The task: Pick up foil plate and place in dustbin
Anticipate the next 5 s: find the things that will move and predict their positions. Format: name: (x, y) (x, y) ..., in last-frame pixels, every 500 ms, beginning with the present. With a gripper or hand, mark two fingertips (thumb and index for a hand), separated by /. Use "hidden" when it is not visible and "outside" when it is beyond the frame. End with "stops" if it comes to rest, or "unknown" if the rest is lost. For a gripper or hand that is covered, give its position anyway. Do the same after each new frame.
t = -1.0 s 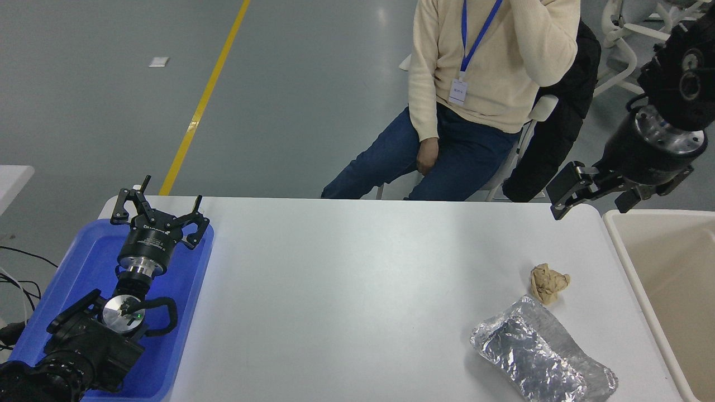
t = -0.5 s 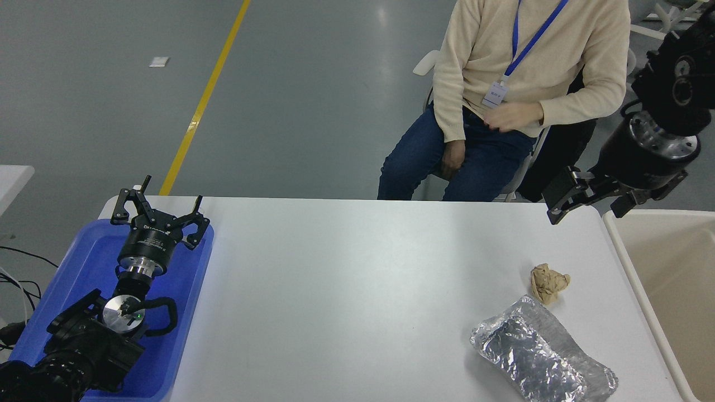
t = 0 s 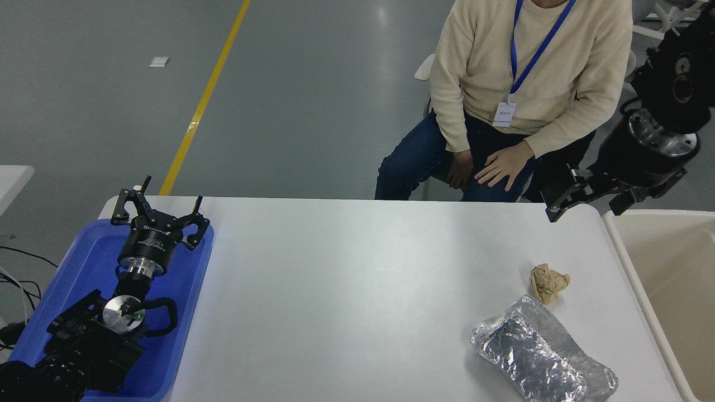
crumpled foil plate: (542, 353) (542, 353) (542, 353) (542, 353) (542, 353) (542, 353) (548, 348) (546, 342) (555, 347) (563, 290) (569, 212)
seated person's left hand (as seen in image): (466, 181)/(457, 189) (469, 190)/(459, 198) (458, 184)/(450, 191) (448, 191)/(440, 199) (465, 198)/(456, 205) (464, 200)/(455, 208) (446, 202)/(439, 211) outside (445, 205)/(437, 216) (446, 204)/(437, 214) (448, 200)/(437, 210)
seated person's right hand (as seen in image): (487, 160)/(475, 178) (490, 167)/(481, 186) (470, 171)/(468, 192) (459, 182)/(458, 202) (486, 186)/(487, 204) (477, 183)/(475, 202) (452, 196)/(457, 209) (460, 200)/(465, 212) (468, 200)/(474, 212) (467, 200)/(474, 212) outside
standing person's hand: outside outside outside outside outside outside outside (470, 4)/(476, 17) (474, 7)/(479, 20) (480, 5)/(483, 19) (493, 5)/(491, 18)
robot's right gripper: (554, 214)/(613, 208) (556, 215)/(616, 210) (561, 228)/(620, 223) (560, 270)/(616, 266) (550, 328)/(591, 310) (557, 355)/(581, 341) (572, 348)/(572, 348) (576, 352)/(576, 352) (590, 367)/(590, 367) (585, 290)/(585, 290) (599, 212)/(599, 212)

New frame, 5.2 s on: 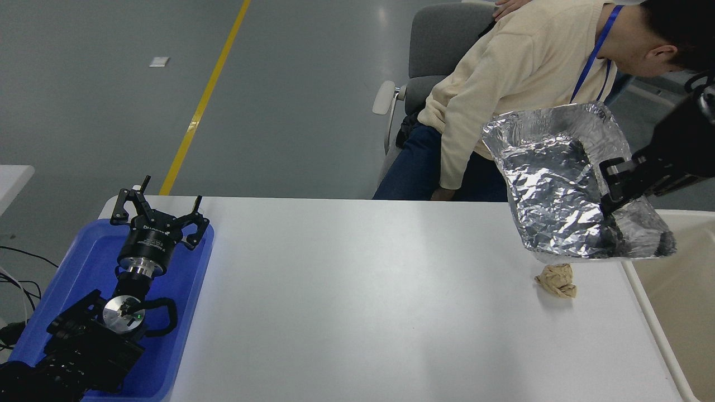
crumpled foil plate: (572, 183) (658, 184) hidden (713, 286) (710, 280) (709, 274) (695, 300) (676, 339) hidden hidden hidden
seated person's left hand (as seen in image): (449, 199)/(437, 209) outside outside (436, 206)/(428, 215) (442, 201)/(433, 209) (456, 200)/(445, 208) (457, 195)/(447, 204) (455, 184)/(445, 194) (462, 171)/(451, 181) (478, 163)/(468, 173) (531, 162)/(522, 171)
seated person's right hand (as seen in image): outside outside (537, 136)/(547, 146) (529, 145)/(540, 157) (529, 150)/(538, 162) (544, 157)/(553, 169) (545, 156)/(553, 168) (544, 146)/(553, 159) (552, 132)/(560, 144) (565, 122)/(573, 133) (611, 108)/(619, 117)
standing person's hand: (498, 4)/(494, 18) outside outside outside outside (632, 67)/(599, 73) (603, 95)/(575, 95) (638, 69)/(617, 72) (659, 33)/(635, 28) (688, 39)/(667, 32) outside
robot's right gripper: (607, 203)/(607, 203) (700, 213)/(700, 213) outside outside outside outside outside outside outside (683, 302)/outside (647, 265)/(714, 277)

